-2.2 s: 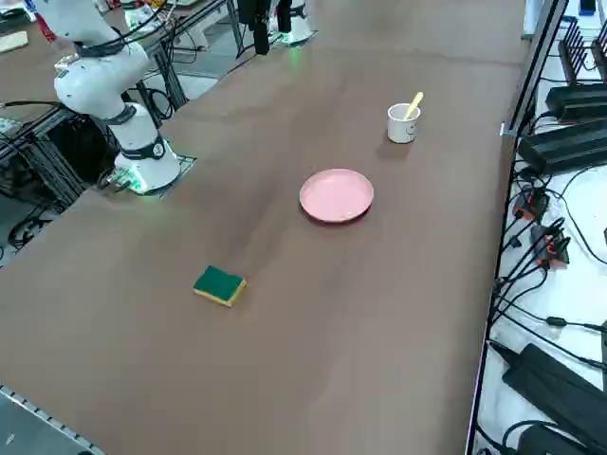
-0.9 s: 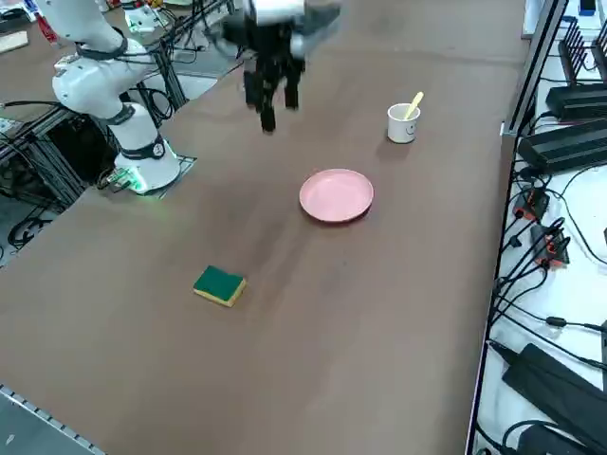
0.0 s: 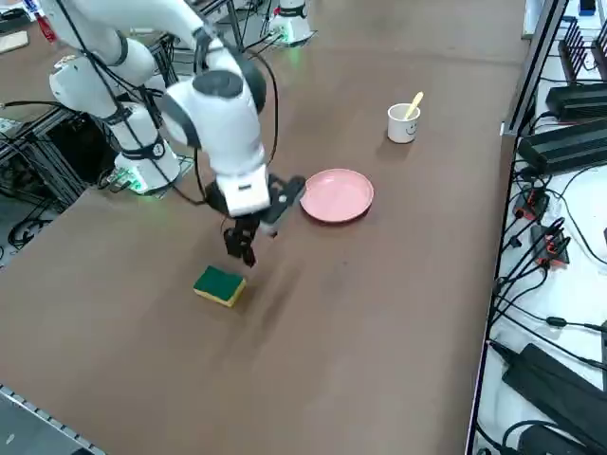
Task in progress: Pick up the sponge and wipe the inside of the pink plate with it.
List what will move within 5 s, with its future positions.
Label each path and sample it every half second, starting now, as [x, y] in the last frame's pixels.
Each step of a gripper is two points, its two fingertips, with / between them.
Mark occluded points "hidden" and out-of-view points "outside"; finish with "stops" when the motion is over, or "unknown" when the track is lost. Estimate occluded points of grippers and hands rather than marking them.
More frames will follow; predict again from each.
green and yellow sponge: [220, 285] [220, 285] [220, 285] [220, 285] [220, 285] [220, 285] [220, 285] [222, 285] [224, 285] [242, 270] [278, 240]
gripper: [249, 264]/[272, 235] [234, 284]/[256, 255] [219, 291]/[243, 263] [211, 295]/[235, 267] [210, 297]/[234, 269] [211, 299]/[234, 271] [210, 300]/[233, 272] [211, 300]/[232, 273] [220, 294]/[227, 284] [237, 288]/[241, 282] [276, 253]/[280, 246]

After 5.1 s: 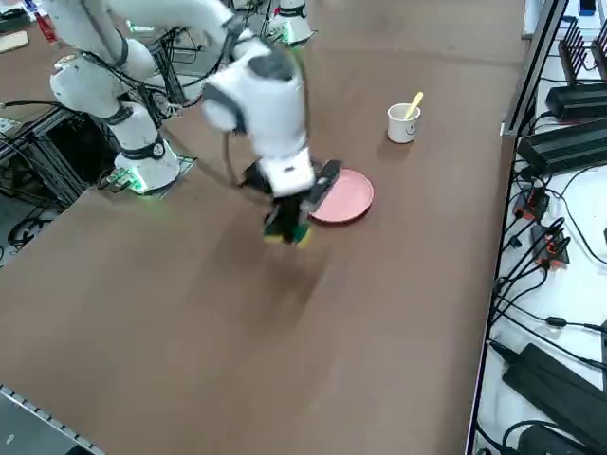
green and yellow sponge: [286, 232] [309, 214] [332, 195] [338, 188] [329, 192] [323, 193] [321, 201] [325, 204] [335, 203] [343, 200] [347, 192]
gripper: [290, 238]/[295, 231] [337, 188]/[342, 183] [346, 185]/[351, 180] [338, 194]/[343, 189] [329, 196]/[334, 191] [323, 198]/[328, 194] [319, 207]/[324, 203] [322, 214]/[326, 209] [334, 211]/[338, 207] [346, 205]/[350, 202] [349, 196]/[353, 193]

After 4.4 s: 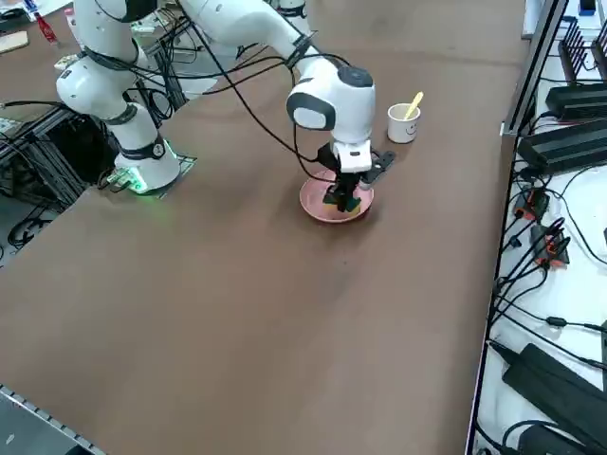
green and yellow sponge: [342, 202] [346, 194] [346, 189] [335, 189] [327, 192] [320, 199] [327, 201] [337, 201] [345, 200] [344, 194] [342, 189]
gripper: [343, 208]/[347, 204] [349, 198]/[353, 195] [347, 193]/[352, 189] [337, 192]/[341, 188] [325, 195]/[329, 192] [319, 204]/[324, 201] [318, 214]/[323, 210] [333, 213]/[338, 210] [349, 204]/[353, 201] [352, 197]/[357, 193] [349, 192]/[354, 189]

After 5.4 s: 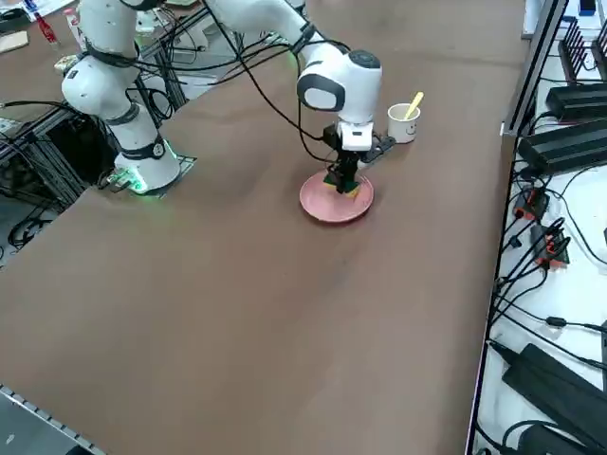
green and yellow sponge: [341, 185] [329, 192] [317, 199] [324, 204] [324, 208] [302, 209] [280, 209] [258, 235] [236, 270] [228, 289] [233, 291]
gripper: [341, 190]/[346, 187] [330, 191]/[334, 188] [317, 207]/[321, 203] [319, 214]/[323, 210] [331, 211]/[335, 207] [320, 186]/[325, 182] [284, 208]/[289, 202] [245, 252]/[249, 245] [231, 282]/[235, 275] [229, 299]/[234, 290] [228, 307]/[243, 279]

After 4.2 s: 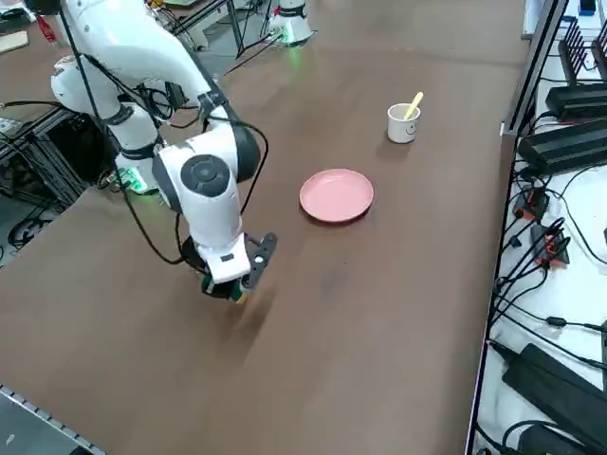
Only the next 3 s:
green and yellow sponge: [226, 287] [230, 290] [235, 293] stops
gripper: [226, 293]/[231, 286] [229, 303]/[239, 285] [230, 307]/[246, 275] [248, 281]/[263, 247] [293, 178]/[311, 148] [309, 99]/[323, 74] [283, 56]/[299, 33]

